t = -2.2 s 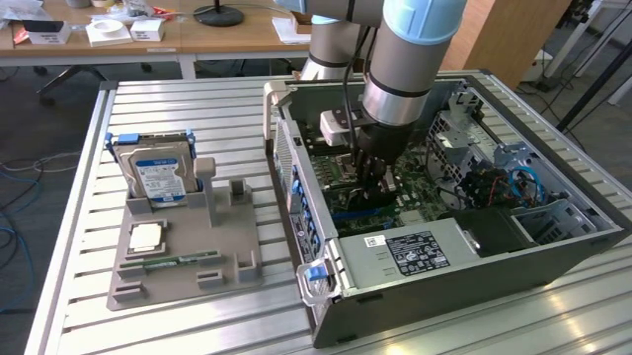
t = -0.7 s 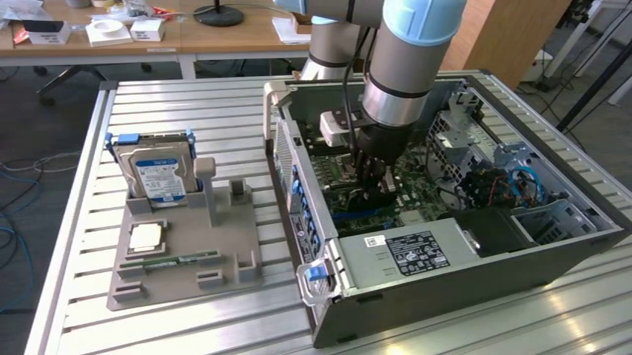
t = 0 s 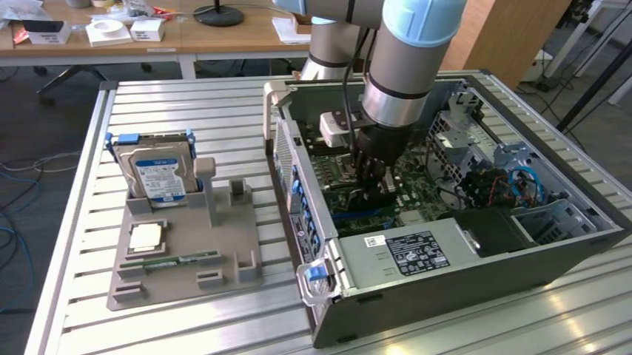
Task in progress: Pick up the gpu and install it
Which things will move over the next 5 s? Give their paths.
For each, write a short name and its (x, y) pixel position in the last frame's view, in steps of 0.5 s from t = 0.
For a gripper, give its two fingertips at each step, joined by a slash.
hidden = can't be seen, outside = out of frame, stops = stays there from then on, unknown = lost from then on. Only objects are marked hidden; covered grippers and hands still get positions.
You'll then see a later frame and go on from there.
gripper: (358, 195)/(362, 202) (358, 195)/(362, 203) (358, 195)/(362, 203) (358, 195)/(362, 203) (358, 195)/(362, 203) (358, 195)/(362, 203) (357, 193)/(363, 204) (358, 192)/(363, 203) (359, 188)/(365, 199) (362, 181)/(368, 192) (365, 174)/(371, 185)

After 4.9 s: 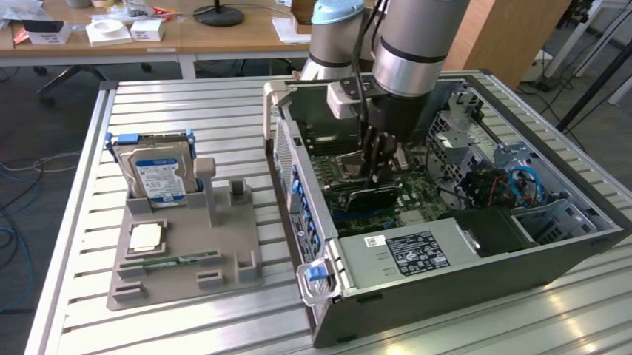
gripper: (364, 175)/(370, 187) (367, 169)/(373, 180) (370, 162)/(376, 173) (373, 156)/(379, 167) (376, 150)/(382, 161) (377, 147)/(383, 158) (377, 147)/(383, 158) (377, 147)/(383, 158) (378, 149)/(382, 157) (380, 153)/(380, 153) (375, 154)/(375, 154)

